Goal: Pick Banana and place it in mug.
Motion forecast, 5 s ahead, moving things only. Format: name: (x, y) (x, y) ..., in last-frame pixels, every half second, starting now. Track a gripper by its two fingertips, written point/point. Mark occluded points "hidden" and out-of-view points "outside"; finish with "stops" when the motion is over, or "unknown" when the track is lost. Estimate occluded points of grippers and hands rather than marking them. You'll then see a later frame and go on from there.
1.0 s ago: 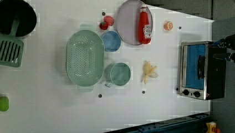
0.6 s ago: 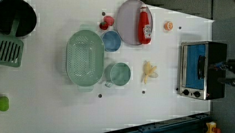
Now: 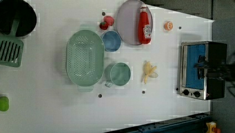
peeled yellow banana: (149, 72) (149, 72) (149, 72) (152, 71) (169, 67) (186, 62) (209, 62) (177, 74) (153, 75) (131, 73) (121, 78)
black robot gripper: (194, 66)/(206, 75) (162, 70)/(169, 70) (153, 68)/(159, 68) (151, 66)/(156, 68) (168, 66)/(173, 67) (185, 65)/(190, 67) (202, 65)/(210, 67) (170, 76)/(176, 78) (146, 77)/(151, 78) (126, 73)/(131, 74) (124, 76)/(132, 78)

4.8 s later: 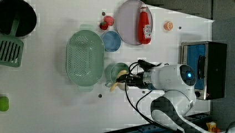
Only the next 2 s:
peeled yellow banana: (122, 80) (119, 76) (117, 72) stops
black robot gripper: (116, 80)/(122, 80) (135, 70)/(146, 75) (163, 61)/(176, 72) (227, 57)/(233, 72) (224, 65)/(231, 82)

